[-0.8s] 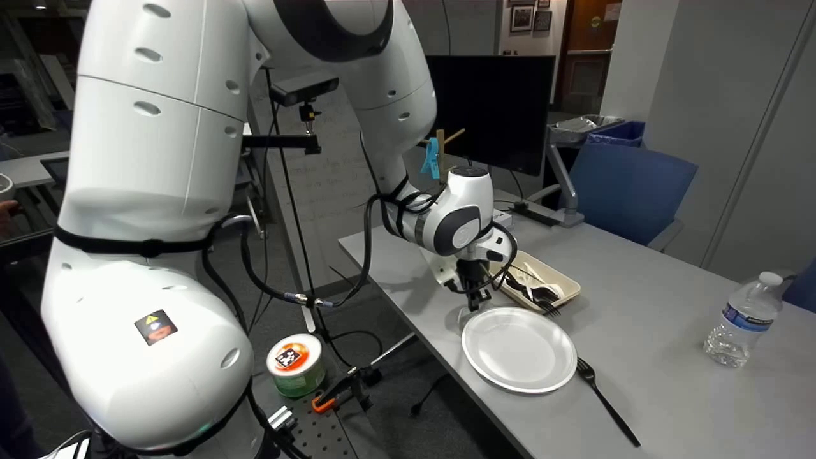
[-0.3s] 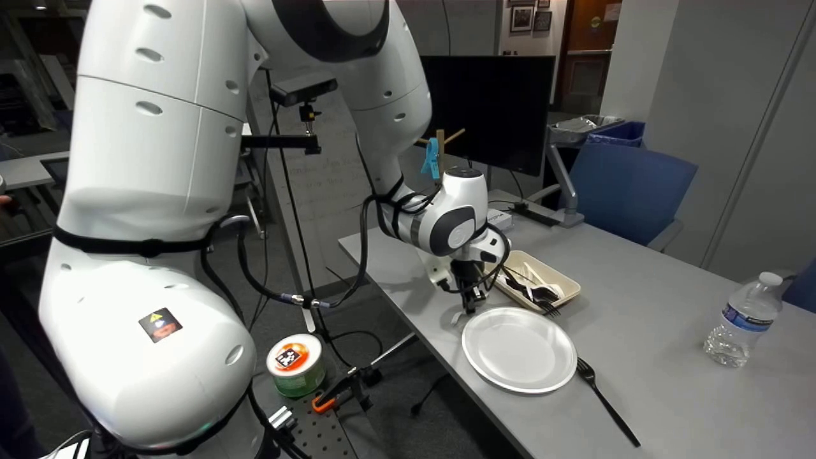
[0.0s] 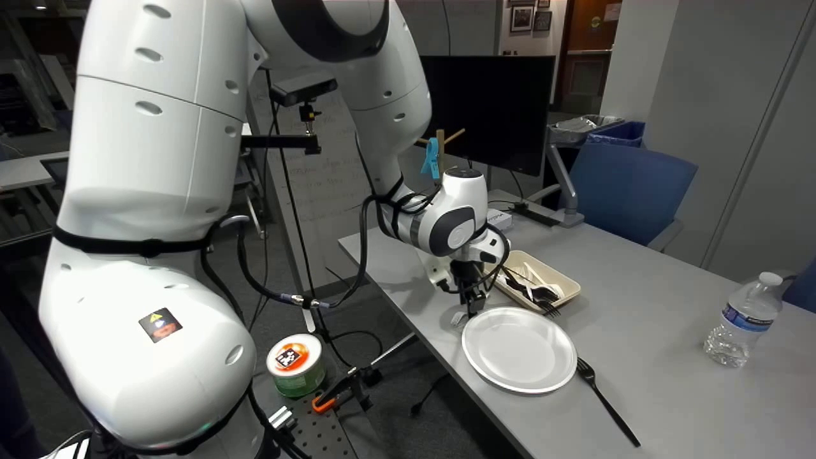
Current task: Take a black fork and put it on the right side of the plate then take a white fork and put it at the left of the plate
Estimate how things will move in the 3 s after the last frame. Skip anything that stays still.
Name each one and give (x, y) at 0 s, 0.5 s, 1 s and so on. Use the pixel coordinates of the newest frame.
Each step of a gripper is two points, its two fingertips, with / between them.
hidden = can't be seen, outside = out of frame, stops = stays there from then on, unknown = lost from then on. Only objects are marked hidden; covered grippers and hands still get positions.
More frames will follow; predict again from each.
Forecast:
gripper: (472, 315)/(464, 302) (471, 307)/(454, 285) (488, 291)/(462, 269) (515, 283)/(484, 260) (534, 287)/(499, 261) stops

